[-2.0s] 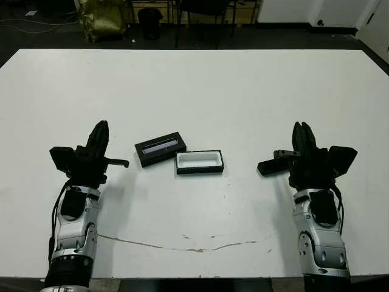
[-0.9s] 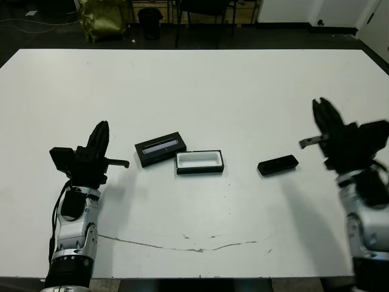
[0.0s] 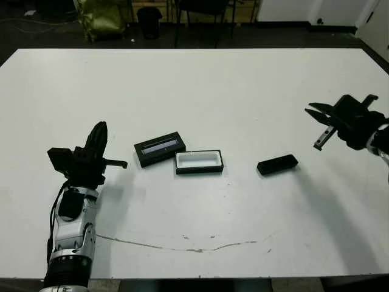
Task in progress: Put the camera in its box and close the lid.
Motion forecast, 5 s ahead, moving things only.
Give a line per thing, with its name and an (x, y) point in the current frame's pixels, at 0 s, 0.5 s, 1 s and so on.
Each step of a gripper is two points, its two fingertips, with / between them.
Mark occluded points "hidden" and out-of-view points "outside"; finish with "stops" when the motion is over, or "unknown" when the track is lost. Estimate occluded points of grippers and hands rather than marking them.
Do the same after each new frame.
black rectangular camera: (278, 165) (278, 165) (278, 165) (278, 165) (277, 165) (276, 164) (275, 167) (273, 172) (271, 178) (268, 184) (268, 184)
right gripper: (305, 109)/(309, 104) (291, 125)/(293, 120) (284, 140)/(285, 135) (280, 148)/(281, 143) (279, 152)/(280, 147) (279, 156)/(280, 150) (278, 160)/(279, 155) (277, 167)/(277, 161) (275, 173)/(275, 168) (280, 175)/(280, 169) (292, 128)/(294, 123)

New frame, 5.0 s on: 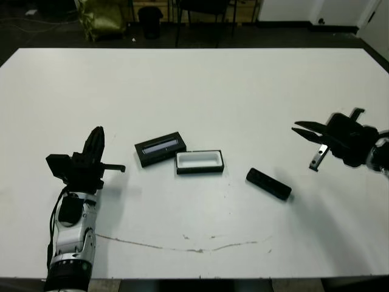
right gripper: (292, 128)/(294, 123) (316, 134)/(322, 130) (302, 151)/(307, 147) (288, 168)/(293, 164) (284, 173)/(288, 169) (284, 171)/(289, 167) (286, 161)/(292, 158) (284, 123)/(291, 123) (288, 123)/(295, 123) (288, 144)/(294, 142) (289, 165)/(293, 161)

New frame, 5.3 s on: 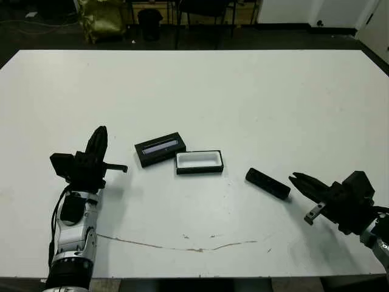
black rectangular camera: (268, 184) (267, 184) (266, 185) (266, 186) (266, 186) (266, 186) (266, 186) (266, 184) (269, 177) (270, 175) (276, 133)
right gripper: (289, 177)/(293, 173) (290, 175)/(309, 166) (290, 173)/(324, 160) (291, 170)/(337, 155) (279, 164)/(319, 148) (266, 173)/(299, 150) (260, 182)/(281, 164) (256, 188)/(268, 175) (262, 182)/(273, 170) (264, 180)/(275, 168) (269, 137)/(280, 127)

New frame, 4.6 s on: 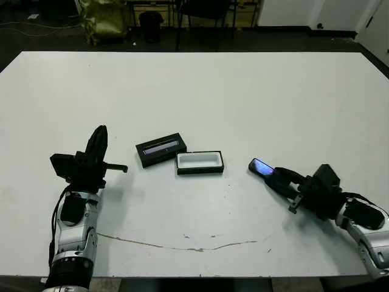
black rectangular camera: (270, 175) (269, 126) (237, 102) (223, 125) (214, 136) (211, 137) (208, 147) (205, 155) (201, 158) (198, 159) (198, 159)
right gripper: (264, 180)/(275, 168) (262, 131)/(272, 120) (233, 111)/(238, 95) (222, 133)/(224, 116) (214, 144)/(215, 127) (211, 146)/(212, 130) (208, 155)/(208, 140) (205, 162)/(205, 147) (202, 165)/(202, 150) (199, 165)/(199, 150) (197, 168)/(196, 144)

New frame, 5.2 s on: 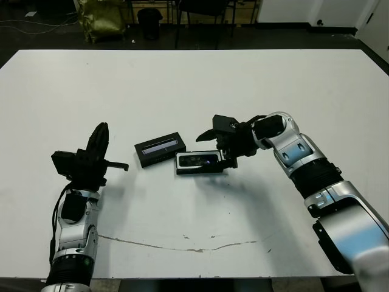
left gripper: (102, 122)/(106, 123) (102, 122)/(106, 123) (102, 122)/(106, 123) (102, 122)/(106, 123) (102, 123)/(107, 124) (105, 120)/(115, 128) (111, 115)/(131, 138) (117, 121)/(137, 144) (119, 126)/(136, 142) (123, 121)/(141, 144) (129, 124)/(146, 152)
right gripper: (196, 170)/(196, 141) (206, 158)/(204, 119) (215, 110)/(233, 89) (263, 127)/(274, 119) (293, 138)/(301, 137) (296, 139)/(302, 139) (295, 140)/(302, 140) (292, 144)/(299, 144) (286, 147)/(294, 146) (280, 147)/(287, 146) (278, 146)/(284, 146)

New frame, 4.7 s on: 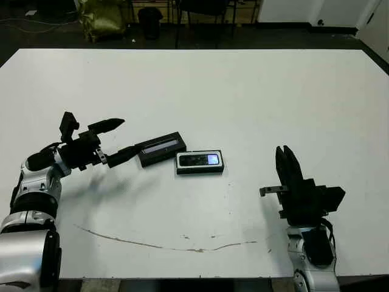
black box lid: (160, 149) (160, 149) (160, 149) (160, 149) (160, 149) (160, 149) (160, 149) (160, 149) (161, 150) (162, 151) (156, 112)
left gripper: (125, 120)/(145, 147) (132, 127)/(148, 155) (138, 131)/(152, 160) (143, 131)/(156, 160) (144, 133)/(158, 161) (145, 134)/(159, 162) (146, 136)/(161, 163) (148, 137)/(163, 164) (151, 140)/(163, 165) (154, 144)/(163, 163) (147, 109)/(159, 128)

